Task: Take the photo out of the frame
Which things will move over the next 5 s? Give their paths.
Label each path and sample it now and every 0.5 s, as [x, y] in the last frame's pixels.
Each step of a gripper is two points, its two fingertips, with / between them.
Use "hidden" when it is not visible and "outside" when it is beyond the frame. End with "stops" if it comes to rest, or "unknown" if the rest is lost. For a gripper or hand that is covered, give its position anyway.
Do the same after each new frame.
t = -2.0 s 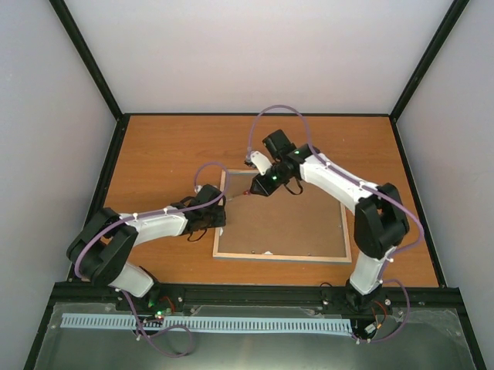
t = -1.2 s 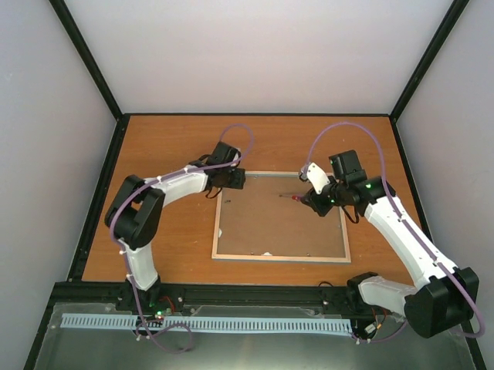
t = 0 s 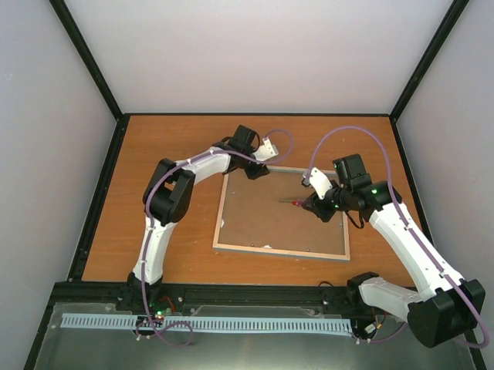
wooden picture frame: [283, 209] [281, 210] [280, 211] [277, 212] [270, 214] [265, 217] stops
red-handled screwdriver: [297, 203] [295, 205] [294, 206] [291, 206] [288, 205] [282, 203] [261, 202] [236, 214] [227, 222] stops
robot's left gripper: [262, 163]/[267, 173] [272, 163]/[275, 171] [269, 165]/[271, 171] [241, 169]/[245, 172] [216, 191]/[220, 192] [209, 230]/[218, 226] [206, 235]/[215, 232] [209, 245]/[218, 242] [208, 243]/[217, 240] [205, 247]/[214, 244] [209, 247]/[215, 245]
robot's right gripper: [304, 205]/[308, 201] [303, 207]/[306, 203] [303, 207]/[306, 204] [301, 208]/[304, 204] [300, 207]/[303, 203] [294, 206]/[296, 203] [270, 201]/[272, 197] [241, 213]/[243, 209] [232, 221]/[233, 217] stops

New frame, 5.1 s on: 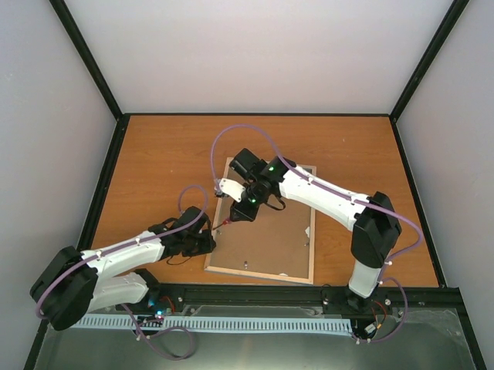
red-handled screwdriver: [227, 222] [230, 225] [229, 224] [236, 224] [242, 224] [261, 216] [285, 206] [277, 201] [258, 185] [240, 186] [234, 190]
robot's left gripper: [210, 246]/[215, 245] [210, 246]/[215, 245] [210, 246]/[215, 245] [210, 246]/[215, 245] [210, 246]/[215, 245] [211, 218]/[224, 215] [208, 193]/[220, 191] [216, 198]/[222, 197] [215, 203]/[219, 203] [211, 209]/[215, 209] [210, 211]/[214, 210]
robot's right gripper: [232, 219]/[234, 215] [234, 222]/[236, 218] [234, 221]/[236, 217] [235, 219]/[237, 215] [247, 224]/[248, 219] [276, 208]/[278, 204] [291, 206]/[294, 202] [286, 204]/[288, 200] [263, 182]/[266, 179] [242, 183]/[244, 180] [236, 190]/[239, 187]

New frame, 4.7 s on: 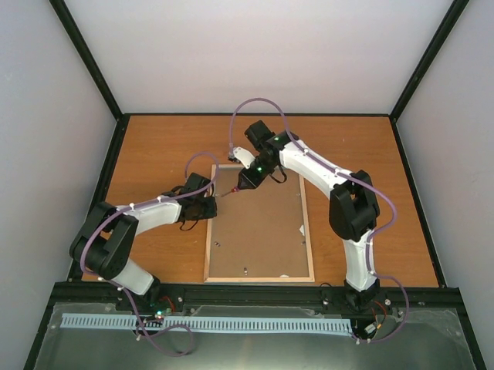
red-handled screwdriver: [235, 190] [233, 190] [231, 190] [230, 189] [230, 186] [238, 191] [277, 192] [302, 197] [309, 205] [309, 210] [309, 212]
robot's left gripper: [210, 210]/[214, 210] [210, 211]/[214, 210] [210, 211]/[214, 210] [210, 211]/[214, 210] [210, 211]/[214, 210] [210, 211]/[214, 210] [208, 211]/[217, 209] [229, 169]/[244, 169] [252, 161]/[261, 168] [254, 162]/[261, 170] [252, 163]/[256, 168]
robot's right gripper: [240, 188]/[242, 185] [235, 190]/[237, 188] [234, 189]/[237, 186] [235, 188]/[237, 185] [235, 185]/[238, 182] [243, 190]/[246, 188] [280, 189]/[283, 186] [311, 198]/[315, 195] [315, 207]/[318, 204] [314, 213]/[318, 209] [314, 213]/[317, 209]

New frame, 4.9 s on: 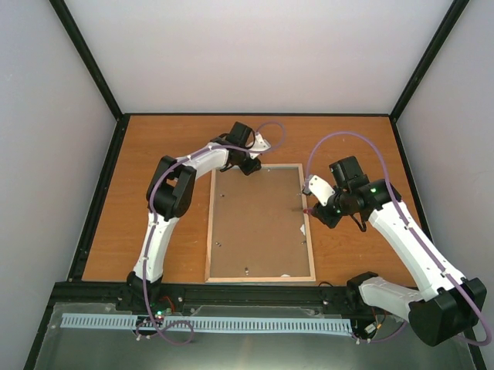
wooden picture frame: [259, 220] [252, 216] [245, 212] [243, 211] [243, 211] [245, 204] [251, 201] [259, 208] [262, 219] stops
red-handled screwdriver: [309, 212] [307, 212] [305, 211] [305, 212] [305, 215] [305, 216] [303, 216] [303, 216] [295, 212] [280, 203] [245, 197]
robot's left gripper: [253, 163]/[258, 168] [224, 161]/[229, 164] [211, 185]/[214, 186] [209, 160]/[224, 163] [218, 159]/[227, 165] [210, 158]/[215, 161] [203, 167]/[207, 168] [197, 198]/[201, 197] [196, 224]/[204, 220] [200, 224]/[204, 223] [198, 232]/[202, 230]
robot's right gripper: [314, 213]/[317, 209] [313, 213]/[316, 209] [311, 212]/[315, 208] [309, 212]/[312, 208] [311, 216]/[314, 212] [310, 217]/[313, 213] [309, 216]/[312, 212] [309, 216]/[311, 212] [306, 213]/[308, 210] [290, 201]/[293, 198] [251, 190]/[253, 187]

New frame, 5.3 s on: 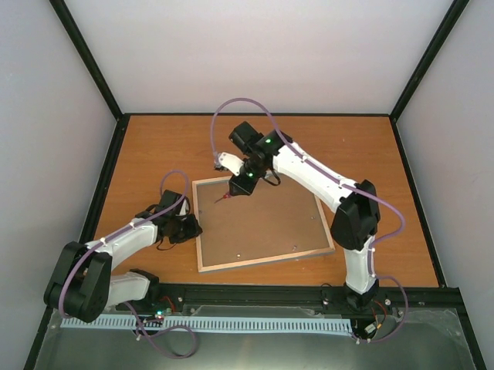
wooden picture frame: [259, 215] [259, 215] [259, 215] [259, 215] [259, 215] [268, 214] [282, 215] [296, 218] [299, 218] [300, 218] [288, 206]
red-handled screwdriver: [227, 196] [219, 203] [214, 205] [213, 205] [212, 201] [247, 194] [295, 186] [311, 191] [308, 194] [298, 197] [296, 197]
robot's left gripper: [197, 232]/[201, 231] [197, 232]/[201, 230] [198, 231]/[201, 229] [198, 231]/[201, 229] [198, 231]/[201, 229] [198, 230]/[202, 229] [219, 232]/[226, 229] [239, 173]/[254, 173] [269, 171]/[278, 177] [278, 179]/[282, 183] [252, 175]/[255, 177]
robot's right gripper: [232, 194]/[234, 190] [224, 201]/[226, 197] [217, 204]/[219, 200] [217, 203]/[219, 199] [217, 201]/[219, 198] [235, 193]/[237, 189] [300, 187]/[304, 184] [320, 196]/[324, 193] [312, 198]/[315, 195] [307, 200]/[311, 196] [307, 200]/[310, 197]

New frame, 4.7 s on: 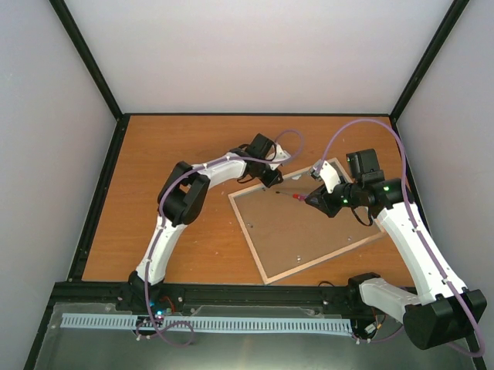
wooden picture frame: [303, 214] [278, 201] [269, 198] [272, 200] [273, 202] [276, 209] stops
red-handled screwdriver: [297, 197] [296, 197] [294, 197] [294, 197] [288, 200] [270, 210] [254, 216] [250, 221] [249, 226] [249, 226] [249, 221]
robot's left gripper: [276, 178]/[279, 180] [230, 178]/[233, 179] [222, 208]/[232, 206] [220, 200]/[230, 198] [228, 201]/[233, 201] [229, 211]/[233, 210] stops
robot's right gripper: [307, 200]/[310, 196] [306, 200]/[310, 197] [305, 200]/[308, 197] [304, 199]/[307, 196] [304, 199]/[307, 197] [282, 209]/[284, 205] [261, 215]/[262, 211] [257, 220]/[259, 215] [256, 225]/[257, 221] [256, 223]/[257, 219] [256, 221]/[257, 217]

